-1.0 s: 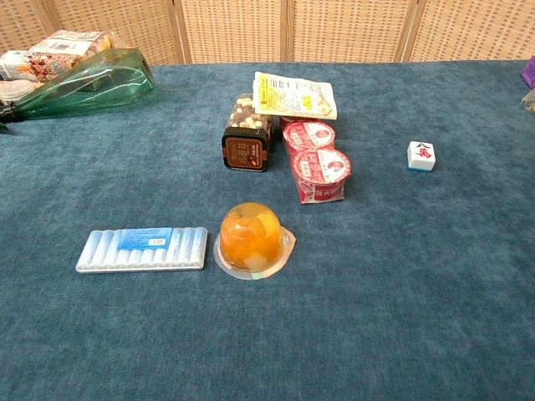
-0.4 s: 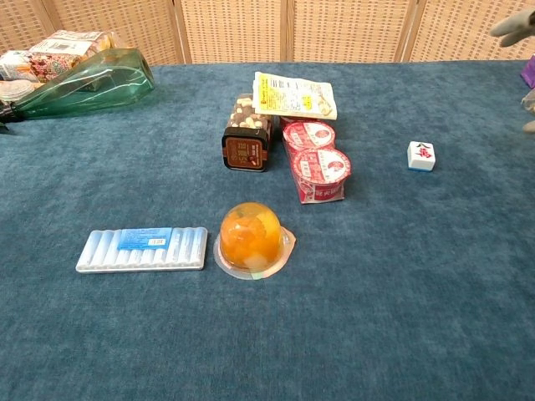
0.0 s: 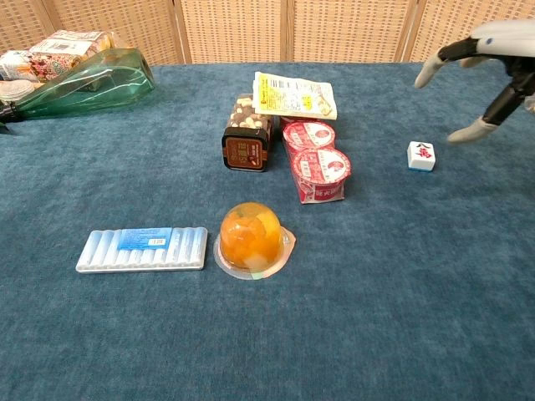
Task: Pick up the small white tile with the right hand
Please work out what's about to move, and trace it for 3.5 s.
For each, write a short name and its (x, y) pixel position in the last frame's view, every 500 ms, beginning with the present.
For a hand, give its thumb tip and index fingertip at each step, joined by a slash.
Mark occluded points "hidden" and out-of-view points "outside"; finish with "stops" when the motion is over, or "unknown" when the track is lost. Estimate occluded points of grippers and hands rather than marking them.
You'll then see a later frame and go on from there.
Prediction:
small white mahjong tile: (421, 156) (421, 156) (421, 156) (421, 156) (421, 156) (421, 156) (425, 140) (437, 52)
five-fingered robot hand: (449, 139)/(417, 85) (425, 146)/(400, 104) (440, 160)/(420, 119) (444, 166)/(428, 125) (434, 170)/(420, 134) (430, 171)/(427, 143) (432, 155)/(435, 128) (443, 72)/(448, 41)

